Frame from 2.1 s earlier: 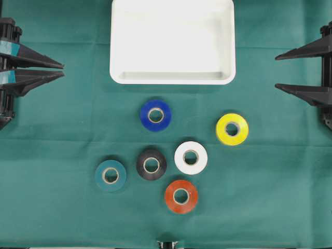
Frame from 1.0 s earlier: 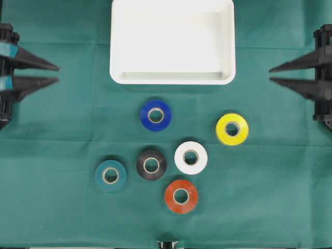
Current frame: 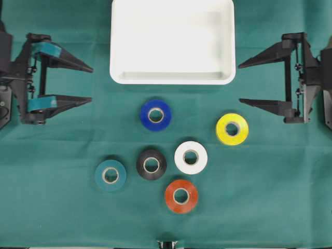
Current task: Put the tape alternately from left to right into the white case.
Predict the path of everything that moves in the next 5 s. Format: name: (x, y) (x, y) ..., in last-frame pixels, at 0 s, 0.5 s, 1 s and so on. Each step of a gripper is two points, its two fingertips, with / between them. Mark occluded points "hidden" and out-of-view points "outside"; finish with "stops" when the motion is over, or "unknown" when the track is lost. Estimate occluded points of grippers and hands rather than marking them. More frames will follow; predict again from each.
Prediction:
robot's left gripper: (93, 67)/(91, 104) (118, 75)/(117, 110) (127, 80)/(127, 114) (127, 79)/(127, 113) (127, 79)/(127, 113) (127, 79)/(127, 113) (127, 79)/(127, 112) (127, 79)/(127, 113) (127, 79)/(127, 113) (125, 80)/(125, 113) (124, 80)/(123, 113)
robot's right gripper: (244, 102)/(243, 65) (228, 106)/(227, 71) (212, 111)/(212, 78) (210, 111)/(211, 78) (211, 115)/(210, 83) (211, 146)/(206, 113) (209, 169)/(201, 136) (204, 179)/(195, 147) (192, 196)/(183, 165) (182, 202)/(174, 172) (178, 202)/(170, 173)

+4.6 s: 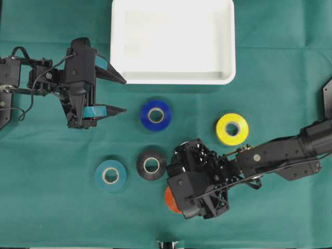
red tape roll: (181, 197) hidden hidden (180, 197) (180, 194) (180, 193) (178, 185) (172, 154) (164, 114) (156, 73) (148, 59)
robot's right gripper: (181, 202)/(173, 172) (179, 202)/(171, 173) (180, 196)/(174, 171) (179, 194)/(173, 169) (175, 183)/(175, 180) (175, 185)/(174, 181) (175, 186)/(174, 182) (168, 137)/(168, 133) (166, 88)/(166, 85) (156, 61)/(157, 58) (146, 46)/(147, 43)

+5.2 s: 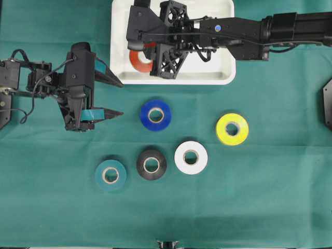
robot's left gripper: (123, 83)/(122, 116) (123, 83)/(122, 116) (122, 83)/(122, 116) (122, 83)/(122, 116) (122, 84)/(122, 116) (121, 84)/(121, 117) (121, 84)/(120, 117) (122, 90)/(122, 122) (137, 104)/(135, 135) (152, 108)/(150, 139) (157, 109)/(156, 139)
robot's right gripper: (144, 45)/(145, 42) (144, 44)/(145, 41) (141, 56)/(149, 29) (148, 69)/(155, 41) (162, 112)/(163, 81) (176, 133)/(176, 103) (192, 136)/(192, 106) stops

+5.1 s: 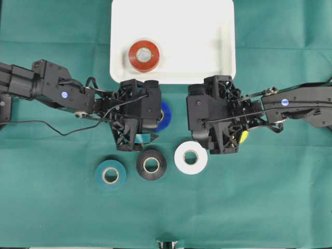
blue tape roll: (156, 115) (155, 115) (155, 115) (155, 115) (157, 111) (164, 89) (172, 67) (178, 50) (178, 50) (178, 52) (177, 53)
robot's left gripper: (158, 110)/(156, 139) (159, 112)/(158, 138) (156, 120)/(155, 130) (156, 125)/(155, 134) (159, 120)/(158, 130) (172, 84)/(171, 94) (182, 62)/(183, 72) (183, 56)/(183, 65) (182, 52)/(184, 69) (182, 45)/(184, 77) (182, 51)/(183, 84)

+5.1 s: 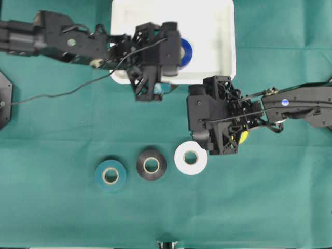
robot's left gripper: (179, 56)/(179, 89) (157, 77)/(154, 111) (141, 84)/(137, 118) stops
robot's right gripper: (192, 137)/(192, 107) (192, 137)/(192, 107) (193, 137)/(193, 107) (193, 137)/(193, 107) (206, 134)/(207, 105) (225, 131)/(228, 103) (230, 131)/(233, 102) (229, 134)/(232, 107) (228, 133)/(230, 108) (229, 122)/(230, 118) (228, 120)/(229, 117)

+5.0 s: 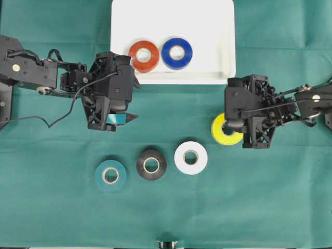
yellow tape roll: (228, 129) (224, 123) (216, 88) (209, 53) (206, 26) (206, 20) (205, 22) stops
robot's left gripper: (141, 84)/(137, 118) (141, 85)/(137, 119) (141, 88)/(137, 122) (141, 91)/(136, 125) (141, 93)/(136, 127) (141, 94)/(135, 128) stops
robot's right gripper: (228, 120)/(229, 117) (225, 115)/(226, 111) (216, 80)/(217, 76) (213, 40)/(214, 37) (211, 15)/(213, 12) (211, 10)/(213, 7) (210, 11)/(214, 6) (203, 22)/outside (203, 32)/(219, 5) (203, 67)/(212, 36) (211, 96)/(215, 64)

